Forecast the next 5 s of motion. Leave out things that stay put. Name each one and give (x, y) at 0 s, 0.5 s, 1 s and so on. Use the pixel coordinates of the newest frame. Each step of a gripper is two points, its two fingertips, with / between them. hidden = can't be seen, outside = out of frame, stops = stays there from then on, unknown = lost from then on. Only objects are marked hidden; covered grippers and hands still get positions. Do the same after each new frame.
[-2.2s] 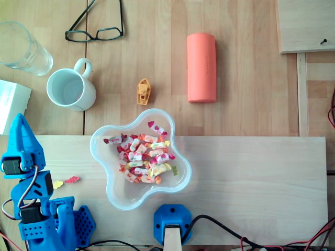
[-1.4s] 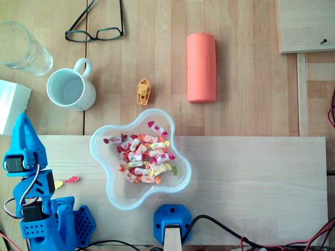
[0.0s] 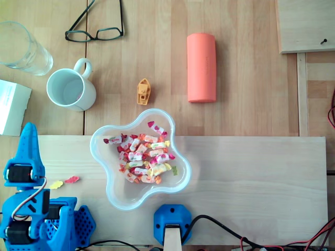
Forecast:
gripper: (32, 122)/(30, 120) (61, 128)/(60, 123) (104, 170)/(107, 165) (118, 162)/(121, 158) (127, 159)/(129, 154) (136, 161)/(138, 156) (129, 155)/(131, 150) (130, 156)/(132, 150) (133, 160)/(135, 154) (134, 160)/(136, 154) (134, 160)/(138, 148)

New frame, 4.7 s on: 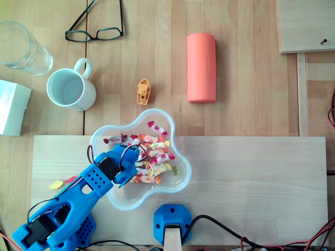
white candy with red wrapper ends: (136, 156) (136, 156) (136, 156) (136, 156) (136, 158) (136, 157) (144, 150) (115, 117) (73, 102) (64, 97) (64, 92)
gripper: (134, 160)/(137, 151) (134, 160)/(138, 148) (132, 162)/(136, 150) (132, 162)/(136, 150) (132, 163)/(134, 156) (132, 162)/(134, 156) (140, 152)/(142, 146) (113, 117)/(113, 110) (63, 104)/(63, 98) (58, 98)/(59, 92) (58, 93)/(59, 87)

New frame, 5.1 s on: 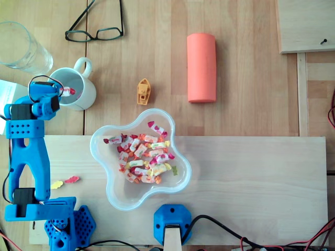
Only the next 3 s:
white candy with red wrapper ends: (64, 92) (65, 91) (66, 91) (73, 87) stops
gripper: (59, 94)/(59, 88) (59, 94)/(60, 88) (59, 94)/(60, 86) (59, 94)/(60, 82) (52, 87)/(52, 75) (26, 111)/(23, 100) (30, 116)/(26, 110)

